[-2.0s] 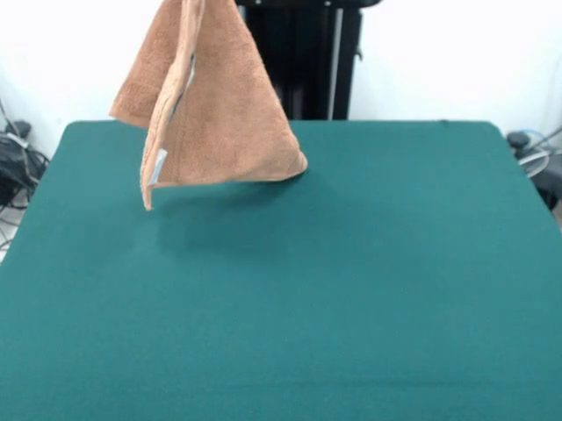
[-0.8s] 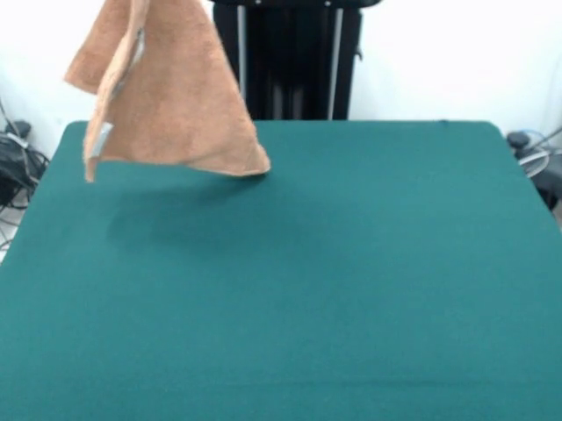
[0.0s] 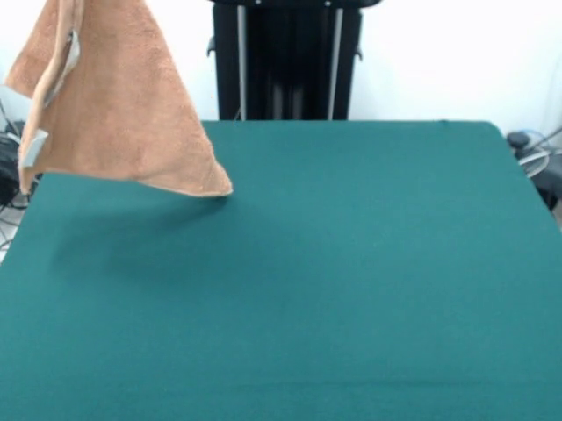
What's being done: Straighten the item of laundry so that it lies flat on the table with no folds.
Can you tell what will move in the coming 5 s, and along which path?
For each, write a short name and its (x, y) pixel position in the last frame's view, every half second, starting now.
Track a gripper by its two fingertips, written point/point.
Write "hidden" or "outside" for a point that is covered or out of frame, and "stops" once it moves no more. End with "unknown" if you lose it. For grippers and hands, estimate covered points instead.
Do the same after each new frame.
orange towel: (111, 103) (133, 107) (154, 125) (158, 158) (173, 171) (240, 166) (344, 160) (370, 173) (378, 183) (396, 190) (416, 194)
gripper: outside outside outside (147, 26)/(147, 26) (192, 36)/(192, 36) (290, 20)/(290, 20) (373, 10)/(373, 10) (408, 21)/(408, 21) (407, 40)/(407, 40) (454, 54)/(454, 54) (504, 66)/(504, 66)

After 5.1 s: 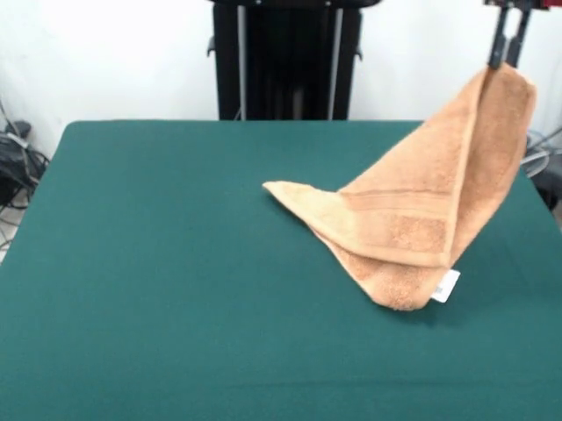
orange towel: (420, 195) (437, 201) (438, 215) (430, 228) stops
gripper: (508, 66)/(508, 66) (531, 82)/(531, 82) (526, 97)/(504, 93) (517, 98)/(484, 90) (496, 93)/(464, 85) (477, 102)/(445, 93) (464, 122)/(432, 112) (463, 136)/(433, 126) (474, 149)/(443, 138) (508, 162)/(475, 152) (529, 189)/(494, 178)

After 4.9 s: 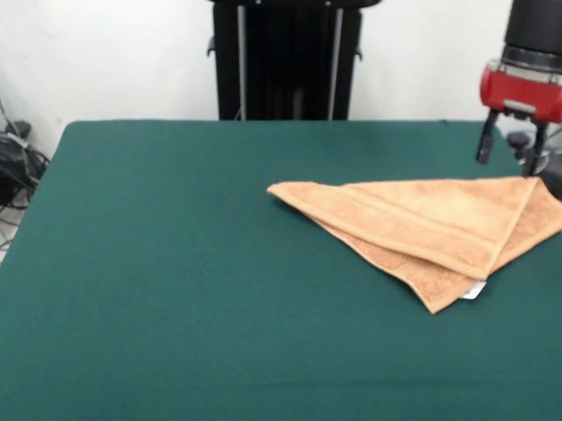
gripper: (524, 175)/(490, 165) (520, 207)/(486, 196) (501, 227)/(469, 215) (496, 238)/(465, 225) (510, 247)/(477, 234) (509, 256)/(477, 242) (507, 260)/(475, 245) (508, 268)/(475, 253) (510, 280)/(478, 265) (494, 274)/(494, 274) (491, 275)/(491, 275)

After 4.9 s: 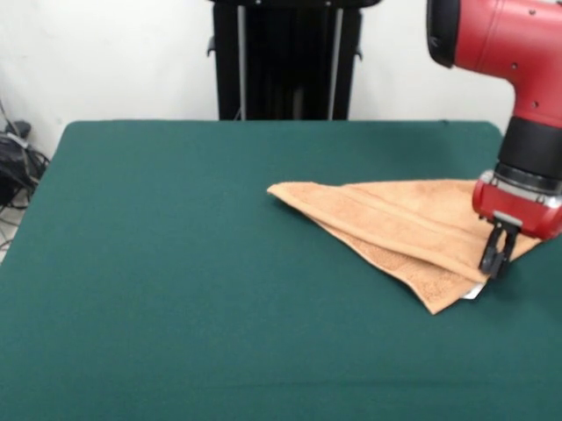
gripper: (492, 275)/(492, 275) (508, 282)/(478, 268) (505, 285)/(473, 270) (508, 284)/(476, 269) (502, 284)/(470, 269) (499, 284)/(472, 271) (485, 279)/(485, 279) (485, 278)/(485, 278) (512, 283)/(479, 267) (502, 285)/(470, 269) (488, 287)/(458, 271)

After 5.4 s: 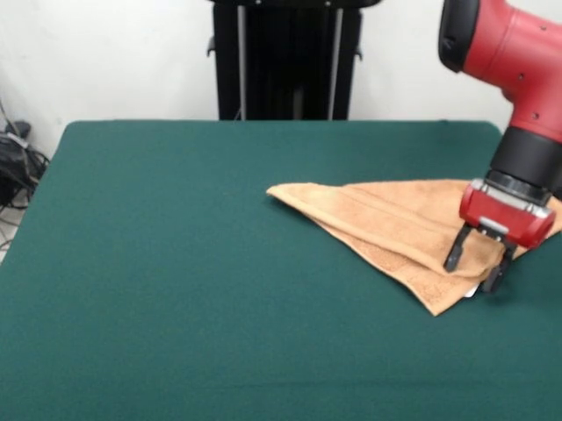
orange towel: (430, 229) (431, 230) (431, 231) (431, 232) (431, 232) (432, 231) (434, 230) (437, 227) (441, 224) stops
gripper: (483, 288)/(455, 273) (470, 282)/(465, 279) (469, 283)/(465, 281) (465, 283)/(461, 280) (465, 271)/(460, 269) (473, 251)/(468, 249) (485, 227)/(481, 225) (497, 204)/(493, 203) (504, 184)/(499, 182) (496, 166)/(492, 164) (474, 154)/(470, 153)

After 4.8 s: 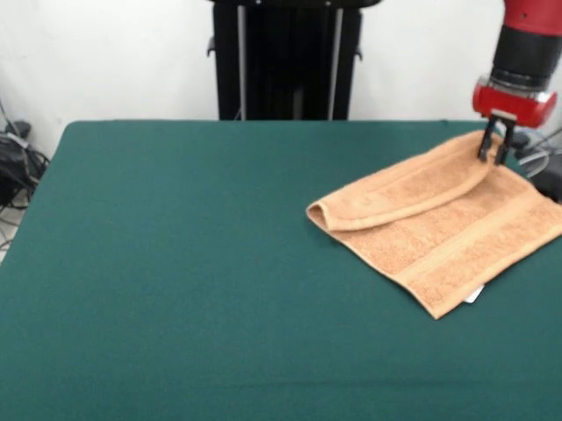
orange towel: (442, 220) (441, 219) (441, 218) (441, 217) (441, 215) (441, 212) (439, 206) (436, 200) stops
gripper: (493, 161)/(489, 159) (464, 148)/(460, 147) (448, 134)/(444, 133) (443, 128)/(439, 127) (440, 125)/(436, 124) (429, 117)/(425, 117) (407, 108)/(404, 108) (393, 108)/(390, 108) (392, 110)/(376, 106) (396, 113)/(375, 109) (398, 111)/(377, 106)

